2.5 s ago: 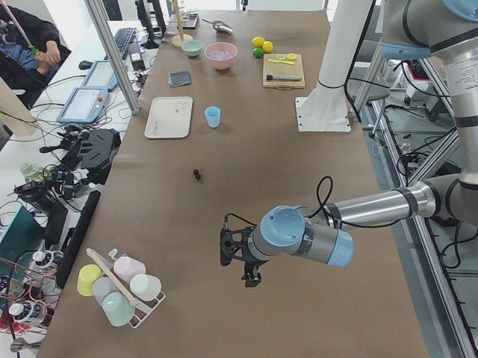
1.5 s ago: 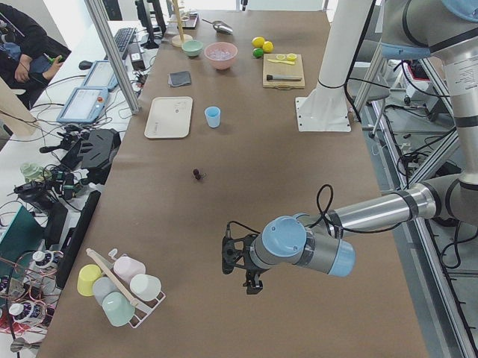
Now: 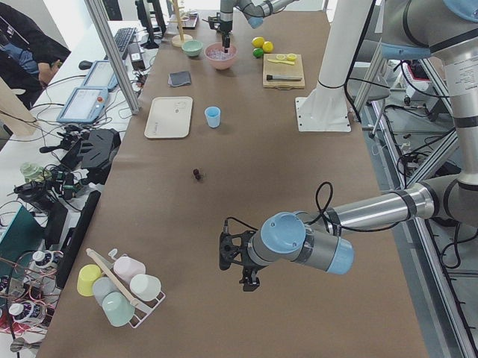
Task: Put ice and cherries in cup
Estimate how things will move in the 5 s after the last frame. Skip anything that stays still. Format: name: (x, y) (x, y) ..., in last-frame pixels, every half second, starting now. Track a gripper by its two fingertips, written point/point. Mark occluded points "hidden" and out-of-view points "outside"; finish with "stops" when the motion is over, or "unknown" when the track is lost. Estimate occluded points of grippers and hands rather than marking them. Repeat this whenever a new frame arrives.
clear ice cube: (226, 55) (226, 55) (226, 55) (226, 55) (222, 53) (219, 58) (216, 75) (215, 90) (214, 104) hidden hidden
robot's right gripper: (226, 54)/(224, 48) (226, 56)/(225, 52) (227, 57)/(225, 54) (226, 57)/(225, 55) (225, 54)/(224, 52) (218, 58)/(218, 56) (215, 78)/(216, 76) (209, 95)/(211, 93) (210, 106)/(212, 104) (213, 105)/(215, 102) (216, 83)/(216, 75)

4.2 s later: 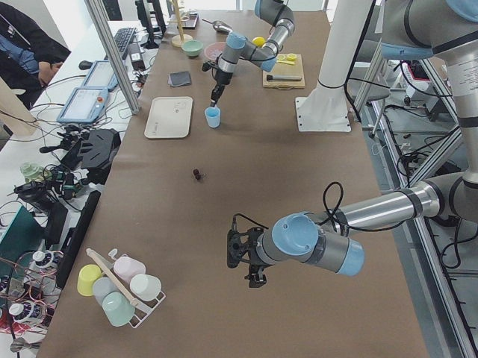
clear ice cube: hidden hidden (223, 55) (223, 55) (223, 55) (223, 55) (223, 55) (219, 52) (215, 55) (216, 75) (216, 95)
robot's right gripper: (211, 107)/(213, 105) (215, 97)/(217, 91) (218, 67)/(216, 60) (223, 55)/(219, 46) (224, 56)/(220, 48) (223, 57)/(221, 51) (223, 56)/(222, 53) (221, 54)/(220, 52) (214, 54)/(214, 52) (214, 79)/(215, 77) (217, 96)/(217, 94)

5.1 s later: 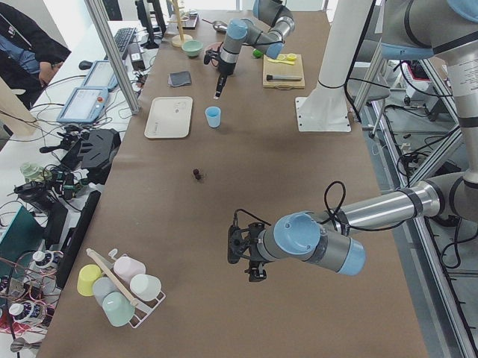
clear ice cube: hidden hidden hidden hidden hidden (226, 54) (226, 54) (224, 54) (221, 53) (219, 51) (217, 70)
robot's right gripper: (216, 97)/(217, 95) (212, 104)/(213, 101) (212, 106)/(213, 101) (214, 101)/(215, 93) (219, 74)/(218, 67) (225, 55)/(222, 48) (226, 53)/(222, 46) (227, 56)/(223, 49) (226, 55)/(224, 52) (218, 53)/(217, 50) (217, 68)/(217, 65)

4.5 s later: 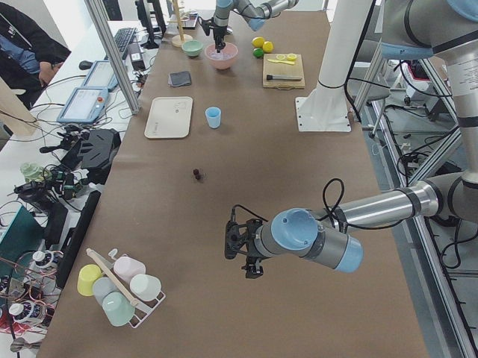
clear ice cube: (219, 51) (217, 71) (215, 90) (213, 109) hidden hidden hidden hidden hidden hidden hidden
robot's left gripper: (244, 267)/(245, 237) (244, 267)/(245, 237) (247, 267)/(247, 237) (249, 269)/(249, 239) (247, 267)/(247, 237) (217, 235)/(220, 210) (186, 193)/(189, 172) (176, 155)/(180, 138) (187, 152)/(192, 136) (187, 167)/(194, 152) (185, 177)/(192, 163)
robot's right gripper: (218, 53)/(217, 50) (218, 69)/(217, 66) (213, 100)/(213, 97) (212, 107)/(212, 104) (212, 107)/(213, 98) (209, 76)/(209, 68) (204, 36)/(202, 29) (206, 14)/(204, 8) (226, 8)/(225, 2) (232, 5)/outside (237, 5)/outside

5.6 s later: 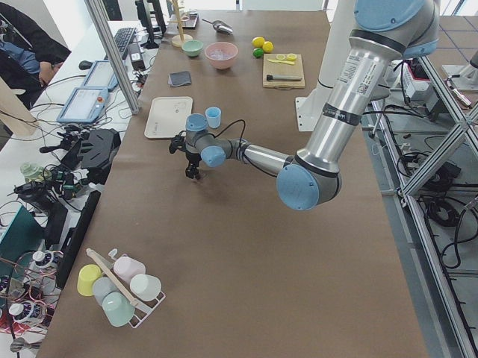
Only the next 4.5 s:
dark red cherries: (197, 175) (199, 172) (198, 159) (196, 127) (199, 117) (205, 116) (211, 115) hidden hidden (213, 115)
robot's left gripper: (191, 178)/(196, 168) (196, 176)/(199, 170) (193, 163)/(194, 160) (189, 127)/(190, 123) (200, 106)/(201, 103) (206, 104)/(207, 101) (207, 107)/(208, 103) (205, 117)/(206, 105) (195, 161)/(198, 143) (206, 221)/(209, 197)

